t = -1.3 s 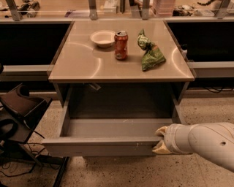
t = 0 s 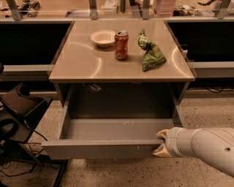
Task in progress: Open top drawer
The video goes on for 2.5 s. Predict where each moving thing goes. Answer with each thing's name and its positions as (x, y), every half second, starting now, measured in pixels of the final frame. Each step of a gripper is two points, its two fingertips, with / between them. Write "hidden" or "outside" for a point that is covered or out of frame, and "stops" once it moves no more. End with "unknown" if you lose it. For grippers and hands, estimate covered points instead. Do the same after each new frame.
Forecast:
robot gripper: (157, 136)/(154, 153) (157, 136)/(154, 154) (157, 137)/(154, 154) (158, 135)/(154, 154) (159, 130)/(154, 153) (166, 118)/(155, 168)

